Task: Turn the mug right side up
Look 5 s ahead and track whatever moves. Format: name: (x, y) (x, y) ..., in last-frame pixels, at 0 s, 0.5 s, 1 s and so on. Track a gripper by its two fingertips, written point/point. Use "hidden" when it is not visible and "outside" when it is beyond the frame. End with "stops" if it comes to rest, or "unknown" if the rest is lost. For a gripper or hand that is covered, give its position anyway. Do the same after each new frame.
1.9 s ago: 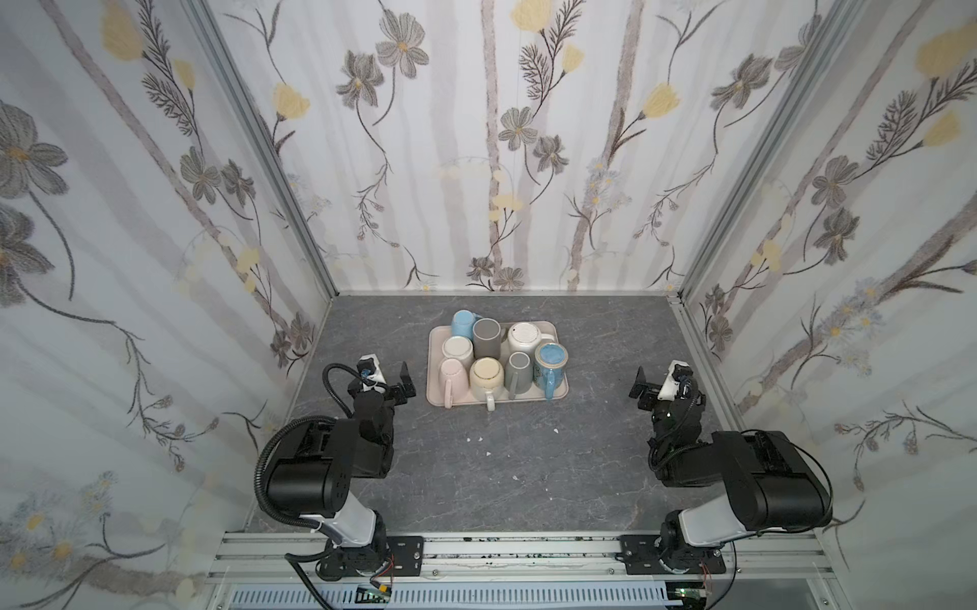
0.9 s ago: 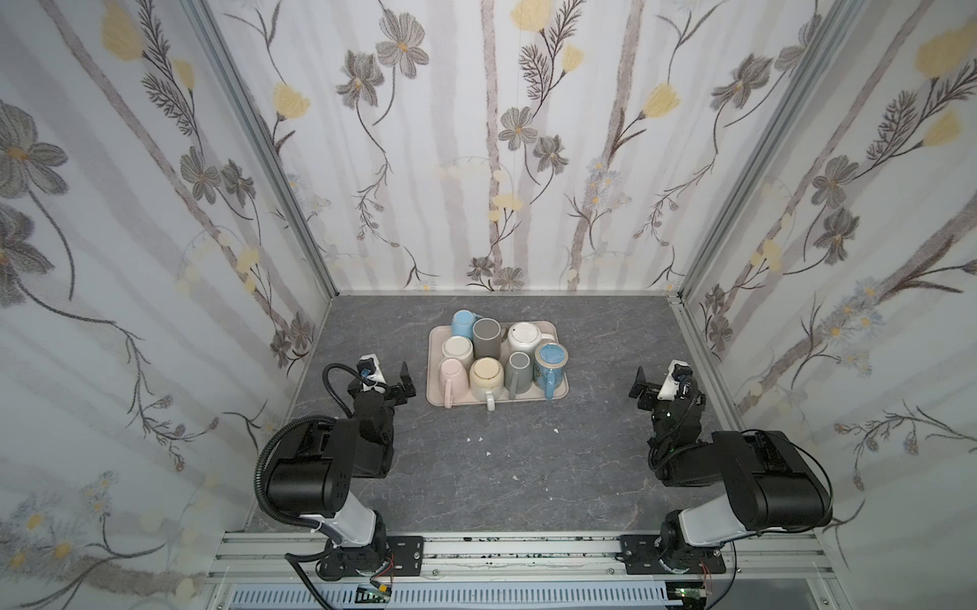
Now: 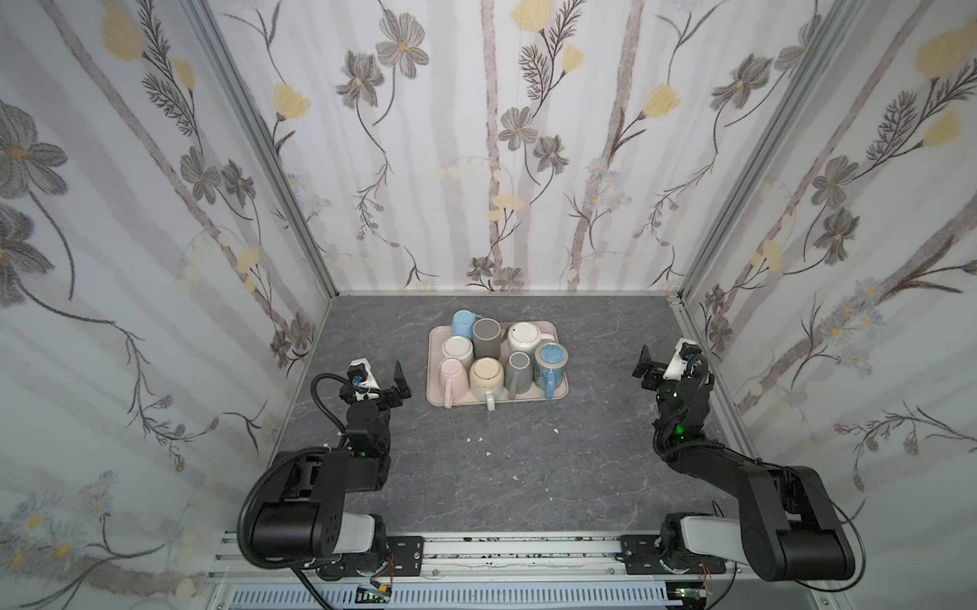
blue butterfly mug with yellow interior: (551, 368) (551, 368) (551, 368) (547, 364) (548, 362) (550, 359) (552, 348) (548, 325) (538, 316) (530, 317) (546, 313)
left gripper: (366, 360)/(398, 360) (386, 351)/(419, 346) (479, 379)/(502, 381) (498, 380)/(518, 383) (501, 381)/(520, 384) (502, 381)/(521, 383) (509, 380)/(526, 383) (517, 368)/(531, 371) (521, 357)/(534, 360) (526, 345)/(534, 347) (543, 338)/(548, 338)
right gripper: (644, 345)/(675, 345) (588, 345)/(614, 343) (542, 368)/(564, 366) (540, 378)/(551, 378) (543, 381)/(550, 381) (549, 380)/(555, 380) (553, 369)/(559, 369) (548, 345)/(552, 344) (540, 338)/(544, 336) (534, 341)/(539, 337) (548, 338)/(557, 333)

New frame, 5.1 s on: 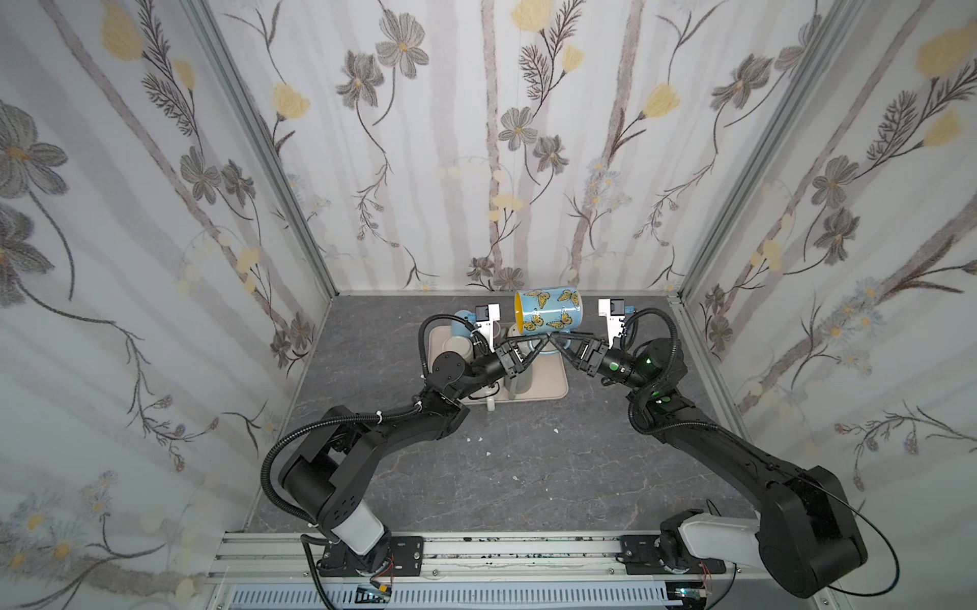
blue butterfly mug with yellow interior: (548, 313) (576, 310) (589, 316) (599, 321) (595, 329) (585, 329) stops
left gripper: (545, 337)/(550, 337) (572, 329)/(577, 331) (584, 331)/(588, 333) (593, 334)/(598, 336) (587, 340)/(593, 344) (574, 339)/(590, 346) (549, 342)/(568, 348) (521, 345)/(541, 351) (493, 349)/(514, 354) (471, 370)/(493, 373) (473, 380)/(495, 383)
right gripper: (550, 337)/(560, 332) (583, 337)/(597, 332) (601, 357)/(616, 351) (615, 380)/(632, 371) (615, 389)/(633, 380) (611, 390)/(630, 381) (586, 386)/(605, 379) (556, 381)/(575, 375) (525, 375)/(545, 372) (513, 377)/(531, 375) (519, 379)/(530, 379)

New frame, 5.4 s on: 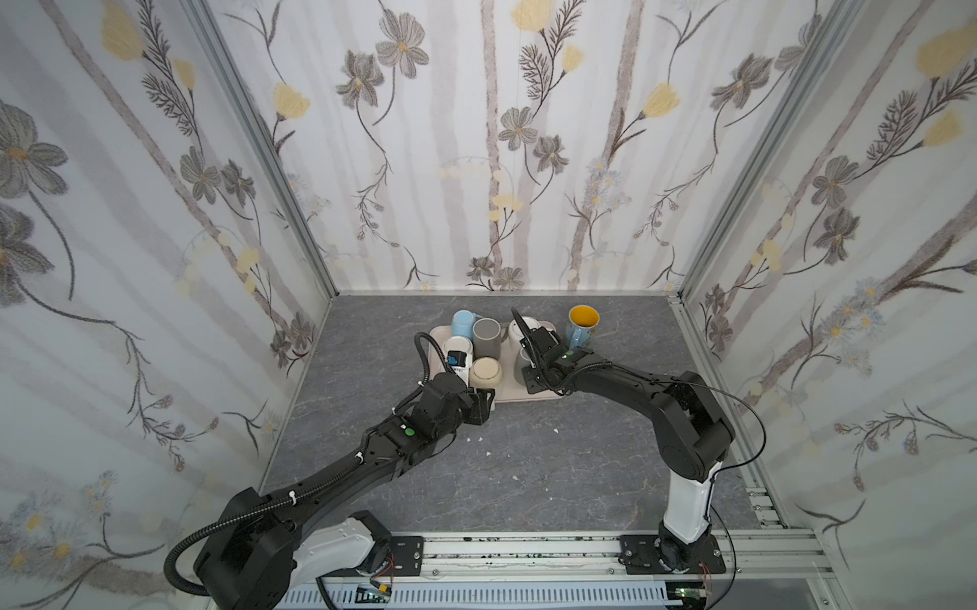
gray mug with white interior: (527, 368) (533, 354) (534, 336) (525, 327) (514, 320) (518, 316) (544, 317) (581, 327) (601, 336) (595, 346) (592, 350)
left gripper: (475, 387)/(496, 390) (497, 384)/(516, 388) (507, 378)/(530, 384) (507, 364)/(528, 369) (506, 348)/(521, 352) (516, 340)/(524, 342) (542, 339)/(547, 341) (577, 345)/(582, 347) (596, 351)/(600, 354) (589, 360)/(594, 363) (582, 362)/(589, 366)
right gripper: (524, 381)/(530, 381) (537, 369)/(542, 368) (539, 354)/(544, 352) (531, 346)/(536, 344) (521, 341)/(526, 338) (522, 340)/(529, 334) (551, 338)/(566, 332) (600, 353)/(618, 351) (629, 366)/(648, 366) (627, 374)/(647, 372) (625, 375)/(645, 374)

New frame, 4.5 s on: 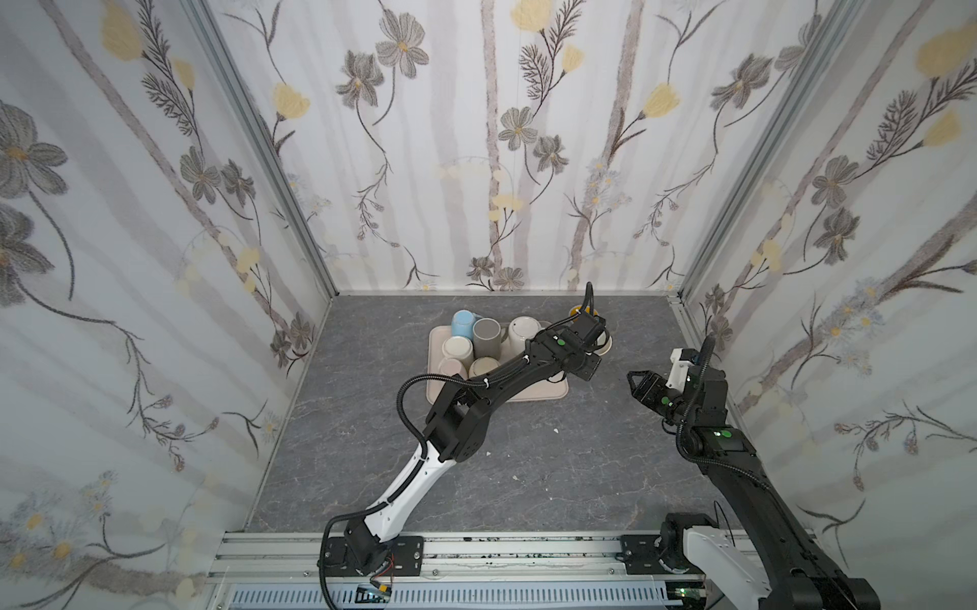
cream mug: (487, 380) (487, 380) (487, 380) (487, 380) (487, 380) (487, 380) (487, 380) (496, 372) (504, 368) (528, 363) (536, 380)
left gripper: (589, 360)/(594, 363) (582, 362)/(589, 366) (577, 355)/(597, 364) (571, 343)/(589, 352) (489, 352)/(510, 357) (443, 382)/(465, 384) (424, 401)/(447, 404) (430, 407)/(453, 410) (437, 407)/(460, 410) (461, 409)/(482, 412) (483, 407)/(503, 412)
right gripper: (627, 374)/(647, 372) (625, 375)/(645, 374) (623, 377)/(643, 374) (612, 371)/(632, 368) (530, 381)/(550, 377) (488, 393)/(508, 388) (478, 395)/(492, 392) (485, 389)/(492, 387) (495, 386)/(501, 384) (519, 380)/(525, 378) (533, 371)/(539, 369)

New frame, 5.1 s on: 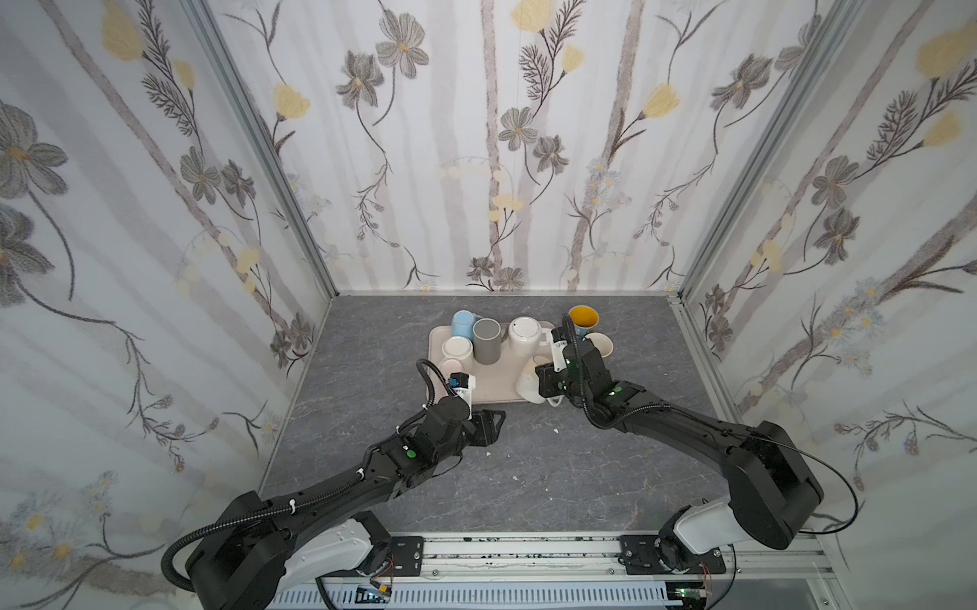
cream mug: (537, 383) (534, 368) (534, 368) (533, 368) (518, 372) (506, 374) (502, 371) (499, 370) (498, 371) (504, 369) (519, 357)
left gripper: (487, 407)/(507, 412) (493, 400)/(513, 403) (522, 395)/(540, 401) (542, 390)/(558, 399) (526, 384)/(542, 391) (509, 384)/(526, 390) (504, 388)/(520, 394) stops
right gripper: (536, 369)/(542, 368) (537, 364)/(554, 361) (550, 345)/(566, 345) (547, 348)/(564, 347) (532, 364)/(547, 359) (525, 372)/(538, 365) (515, 378)/(528, 373) (509, 382)/(518, 379) (506, 383)/(512, 382) (511, 384)/(517, 383) (524, 376)/(529, 375)

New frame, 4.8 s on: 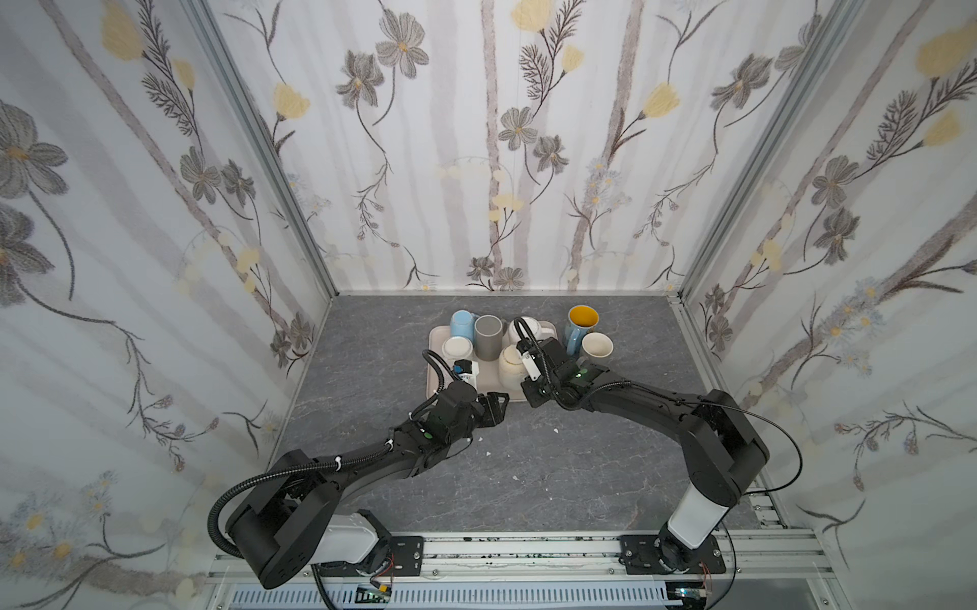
cream mug: (514, 366) (527, 345) (517, 333) (510, 325) (505, 323) (505, 321) (508, 317) (515, 325) (525, 344) (544, 353) (585, 357)
left gripper: (493, 390)/(510, 395) (502, 390)/(518, 393) (502, 376)/(515, 376) (501, 365)/(514, 363) (500, 357)/(513, 357) (501, 347)/(512, 349) (504, 341)/(512, 343) (509, 350)/(515, 352) (517, 367)/(522, 370) (539, 371)/(543, 375) (577, 375)/(580, 379)
right gripper: (521, 384)/(525, 383) (530, 364)/(534, 363) (521, 355)/(526, 354) (515, 348)/(520, 346) (511, 346)/(516, 344) (511, 345)/(515, 343) (512, 342)/(518, 339) (516, 350)/(526, 343) (528, 357)/(543, 349) (561, 347)/(577, 341) (611, 333)/(629, 329)

